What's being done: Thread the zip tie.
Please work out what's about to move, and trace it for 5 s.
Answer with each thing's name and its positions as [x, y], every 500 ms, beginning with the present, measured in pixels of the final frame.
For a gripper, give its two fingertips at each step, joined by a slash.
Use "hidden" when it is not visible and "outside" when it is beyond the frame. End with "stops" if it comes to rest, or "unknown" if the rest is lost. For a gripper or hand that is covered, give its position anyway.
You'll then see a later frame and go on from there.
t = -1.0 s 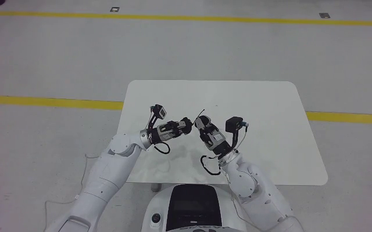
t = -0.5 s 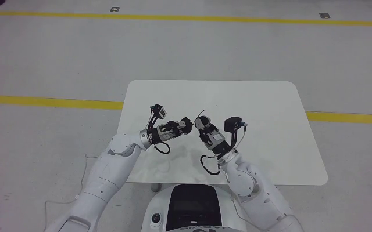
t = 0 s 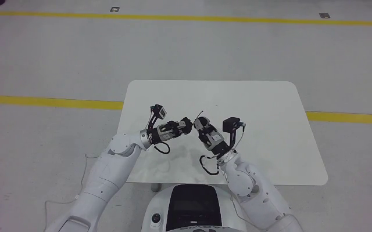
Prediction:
black zip tie: [196, 118] [194, 116] [191, 115] [188, 112] [184, 109] [180, 106] [181, 106] [185, 107] [185, 107] [185, 109] [185, 110]
robot's left gripper: [191, 123]/[191, 122] [191, 123]/[191, 122] [191, 123]/[191, 122] [182, 117]/[181, 117] [180, 113]/[180, 112] [178, 112]/[177, 112] [179, 112]/[179, 112] [184, 113]/[183, 113] stops
robot's right gripper: [195, 119]/[195, 119] [196, 121]/[208, 115] [197, 124]/[217, 114] [188, 135]/[223, 113] [190, 130]/[226, 110] [182, 131]/[212, 106] [181, 131]/[210, 106] [180, 129]/[205, 108] [185, 121]/[194, 112] [187, 117]/[187, 116] [190, 116]/[191, 116]

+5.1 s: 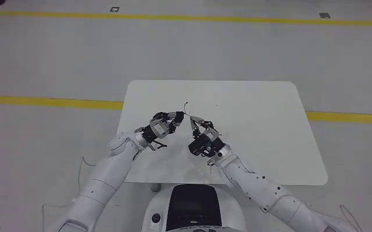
black zip tie: [185, 111] [186, 113] [188, 114] [189, 114] [191, 115] [192, 115] [193, 115] [194, 115] [190, 116] [186, 117] [183, 118]
robot's left gripper: [184, 113]/[183, 113] [184, 113]/[183, 113] [184, 113]/[183, 113] [184, 113]/[183, 113] [184, 113]/[183, 113] [184, 113]/[183, 113] [184, 113]/[183, 113] [184, 113]/[183, 113] [181, 113]/[181, 112] [172, 114]/[171, 114] [171, 115]/[170, 115]
robot's right gripper: [190, 117]/[191, 116] [193, 117]/[194, 117] [196, 117]/[196, 117] [197, 117]/[197, 117] [199, 118]/[199, 117] [201, 117]/[202, 117] [202, 118]/[203, 118] [197, 132]/[221, 111] [198, 132]/[225, 110] [213, 125]/[241, 106] [216, 123]/[244, 105]

